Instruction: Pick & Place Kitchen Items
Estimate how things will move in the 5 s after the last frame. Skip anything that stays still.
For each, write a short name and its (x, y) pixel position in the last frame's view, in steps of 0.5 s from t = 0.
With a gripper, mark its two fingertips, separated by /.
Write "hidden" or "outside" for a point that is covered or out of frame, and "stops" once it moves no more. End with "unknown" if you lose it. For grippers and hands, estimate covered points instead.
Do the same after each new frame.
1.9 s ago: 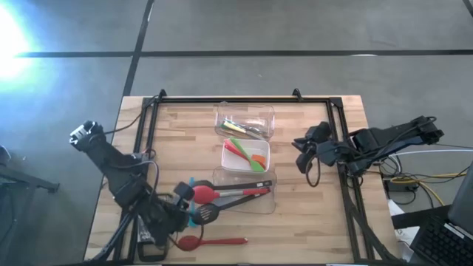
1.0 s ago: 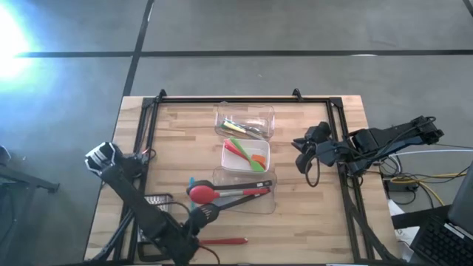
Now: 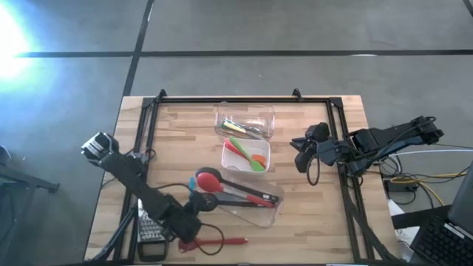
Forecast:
clear plastic container: (250, 199) (250, 199) (250, 199) (250, 199) (255, 199) (265, 198) (268, 197) stops
red and steel tongs: (234, 191) (234, 191) (234, 191) (234, 191) (239, 192) (249, 191) (252, 192) stops
black tongs: (236, 185) (236, 185) (236, 185) (236, 185) (242, 187) (251, 185) (254, 185) stops
black slotted spoon: (228, 203) (228, 203) (228, 203) (228, 203) (233, 205) (246, 204) (250, 204) stops
robot's left gripper: (195, 217)/(190, 222) (184, 217)/(182, 221) (181, 205)/(180, 207) (177, 194)/(177, 196) (177, 194)/(176, 195) (176, 196)/(176, 197) (177, 197)/(176, 201) (193, 194)/(186, 207) (196, 206)/(186, 216) (197, 213)/(186, 221) (198, 212)/(186, 220)
robot's right gripper: (290, 143)/(292, 141) (286, 146)/(287, 145) (267, 191)/(267, 189) (268, 205)/(268, 205) (279, 198)/(279, 198) (292, 190)/(292, 190) (293, 180)/(293, 180) (293, 154)/(293, 154) (301, 145)/(301, 145) stops

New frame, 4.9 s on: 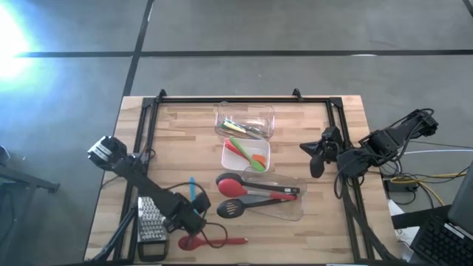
robot's left gripper: (198, 212)/(187, 220) (197, 211)/(187, 218) (196, 212)/(192, 215) (196, 215)/(192, 219) (199, 219)/(189, 228) (199, 217)/(189, 227) (197, 213)/(188, 222) (194, 210)/(187, 220) (196, 210)/(188, 219) (195, 211)/(191, 216) (195, 214)/(195, 215)

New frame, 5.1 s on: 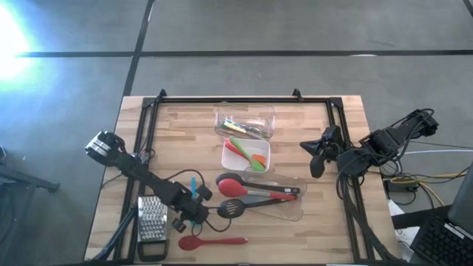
robot's left gripper: (196, 214)/(195, 215) (195, 211)/(189, 222) (195, 220)/(187, 230) (195, 213)/(185, 225) (195, 207)/(184, 219) (195, 210)/(185, 221) (194, 213)/(190, 217) (194, 213)/(193, 213) (199, 208)/(196, 219) (199, 205)/(194, 221) (198, 213)/(190, 226)

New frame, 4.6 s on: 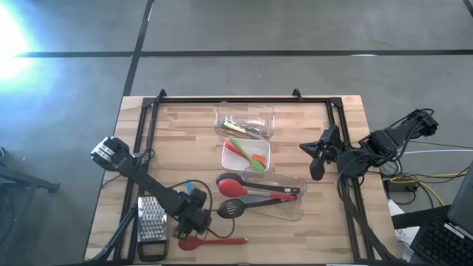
robot's left gripper: (198, 210)/(192, 225) (197, 211)/(190, 225) (196, 207)/(188, 220) (196, 210)/(189, 220) (196, 213)/(194, 215) (199, 213)/(196, 217) (197, 220)/(188, 233) (193, 212)/(184, 224) (196, 220)/(185, 229) (195, 219)/(184, 228) (194, 219)/(188, 223)

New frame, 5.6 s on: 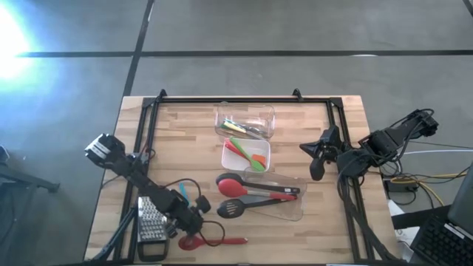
blue silicone spatula: (188, 207) (187, 195) (186, 183) hidden hidden hidden hidden (240, 146) (243, 147) (245, 148) (247, 149)
red and steel tongs: (256, 192) (256, 192) (256, 192) (256, 192) (256, 192) (256, 192) (256, 195) (256, 198) stops
black tongs: (257, 185) (257, 185) (257, 185) (257, 185) (257, 185) (257, 185) (257, 188) (256, 191) stops
black slotted spoon: (253, 205) (253, 205) (253, 205) (253, 205) (253, 205) (253, 205) (253, 208) (253, 211) stops
robot's left gripper: (194, 219)/(191, 222) (199, 214)/(197, 216) (200, 195)/(198, 198) (207, 175)/(207, 178) (222, 156)/(221, 159) (243, 157)/(241, 160) (252, 159)/(250, 161) (252, 161)/(251, 163) (255, 159)/(249, 167) (247, 144)/(241, 156) (213, 162)/(211, 178)
robot's right gripper: (300, 146)/(300, 146) (300, 146)/(300, 146) (300, 146)/(300, 146) (294, 149)/(294, 149) (288, 150)/(288, 150) (288, 150)/(288, 150) (290, 151)/(290, 151) stops

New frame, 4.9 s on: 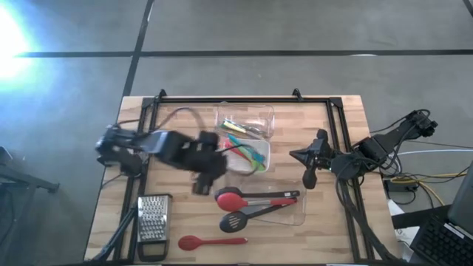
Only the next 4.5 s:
clear plastic container: (273, 202) (273, 202) (273, 202) (273, 202) (273, 202) (273, 202) (272, 200) (270, 193) stops
red and steel tongs: (256, 202) (256, 202) (256, 202) (256, 202) (256, 202) (256, 202) (255, 200) (253, 193) stops
black tongs: (256, 195) (256, 195) (256, 195) (256, 195) (256, 195) (256, 195) (256, 194) (254, 187) stops
black slotted spoon: (253, 215) (253, 215) (253, 215) (253, 215) (253, 215) (253, 215) (253, 214) (251, 206) stops
robot's left gripper: (221, 156)/(219, 172) (193, 201)/(191, 218) (192, 227)/(189, 243) (194, 229)/(190, 244) (197, 218)/(193, 232) (198, 214)/(195, 229) (198, 214)/(194, 228) (198, 211)/(194, 226) stops
robot's right gripper: (290, 153)/(290, 153) (289, 154)/(289, 154) (270, 180)/(270, 180) (261, 189)/(261, 189) (255, 238)/(255, 238) (243, 250)/(243, 249) (240, 247)/(241, 239) (239, 242)/(240, 232) (241, 245)/(242, 237) (264, 246)/(265, 240)

